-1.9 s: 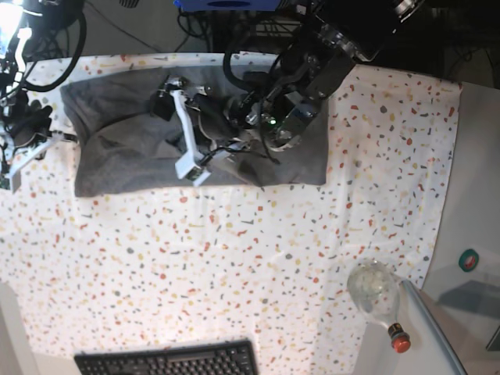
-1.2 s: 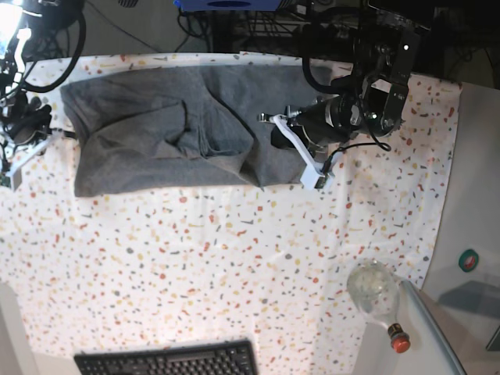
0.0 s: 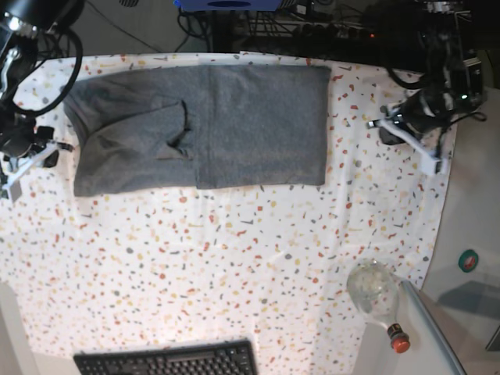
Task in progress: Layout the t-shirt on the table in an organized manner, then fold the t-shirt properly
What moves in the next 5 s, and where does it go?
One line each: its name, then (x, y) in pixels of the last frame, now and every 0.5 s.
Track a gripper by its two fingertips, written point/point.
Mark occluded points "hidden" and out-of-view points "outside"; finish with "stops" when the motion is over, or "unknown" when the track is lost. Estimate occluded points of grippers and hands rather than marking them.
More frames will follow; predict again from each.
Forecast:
grey t-shirt: (201, 128) (201, 128) (201, 128) (198, 129) (182, 137) (193, 142) (205, 145) (214, 145) stops
robot's left gripper: (382, 140)/(382, 140) (391, 118)/(390, 118) (345, 124)/(345, 124) (314, 137)/(313, 137) (288, 144)/(288, 144) (264, 148)/(264, 148) (265, 148)/(265, 148) (265, 148)/(265, 148) (267, 148)/(266, 148) (267, 147)/(266, 147) (335, 145)/(335, 145)
robot's right gripper: (52, 168)/(46, 166) (78, 158)/(63, 149) (90, 150)/(75, 141) (108, 149)/(91, 142) (93, 153)/(91, 152) (131, 178)/(129, 178) (186, 169)/(184, 169) (226, 160)/(223, 160) (226, 160)/(223, 160) (256, 150)/(228, 152) (271, 149)/(243, 155)

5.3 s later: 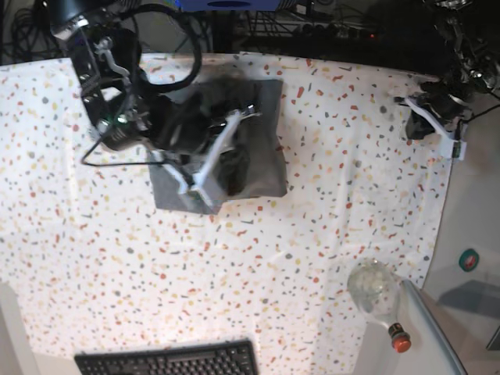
grey t-shirt: (216, 143) (215, 143) (214, 142) (213, 142) (214, 141) (214, 140) (221, 135) (229, 132) stops
robot's left gripper: (409, 133)/(408, 133) (441, 109)/(441, 109) (441, 108)/(441, 108) (433, 112)/(433, 112) (433, 112)/(432, 112) (431, 112)/(431, 112) (426, 116)/(426, 116) (377, 126)/(377, 126) (336, 147)/(336, 147) (324, 153)/(285, 137) (279, 140)/(244, 127)
robot's right gripper: (242, 151)/(232, 153) (200, 190)/(199, 190) (271, 161)/(271, 161) (256, 111)/(256, 111) (234, 129)/(233, 129) (259, 101)/(259, 101) (265, 102)/(265, 102) (285, 116)/(284, 116) (195, 161)/(194, 161) stops

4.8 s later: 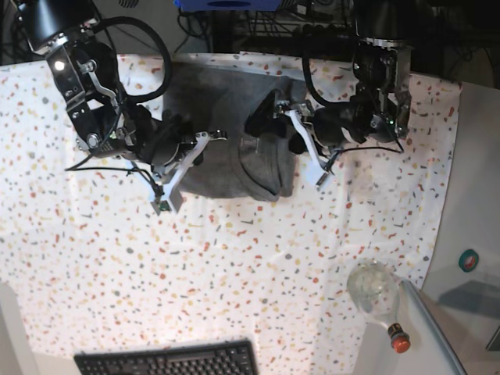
grey t-shirt: (230, 131) (225, 133) (231, 134) (233, 140) (207, 155) (215, 152) (217, 152) (216, 153) stops
robot's left gripper: (289, 148)/(253, 130) (275, 144)/(241, 135) (272, 150)/(266, 151) (258, 169)/(253, 166) (193, 196)/(193, 190) (215, 189)/(214, 182) (214, 191)/(213, 185) (210, 191)/(208, 185) stops
robot's right gripper: (197, 164)/(197, 164) (197, 163)/(196, 163) (194, 158)/(193, 158) (119, 191)/(118, 191) (66, 165)/(65, 165) (80, 162)/(80, 162) (156, 128)/(155, 128) (170, 121)/(170, 121) (180, 135)/(180, 135) (195, 123)/(194, 123) (190, 131)/(190, 131)

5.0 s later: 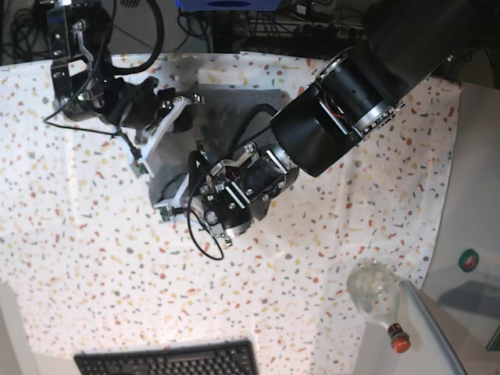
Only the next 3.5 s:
grey t-shirt: (214, 154) (208, 158) (206, 160) stops
robot's left gripper: (208, 191)/(206, 185) (201, 228)/(189, 179) (230, 183)/(230, 183) (234, 120)/(234, 120) (292, 120)/(292, 119) outside outside outside
robot's right gripper: (190, 131)/(190, 131) (187, 127)/(187, 127) (180, 124)/(179, 124) (176, 129)/(176, 129) (119, 99)/(119, 99) outside outside outside

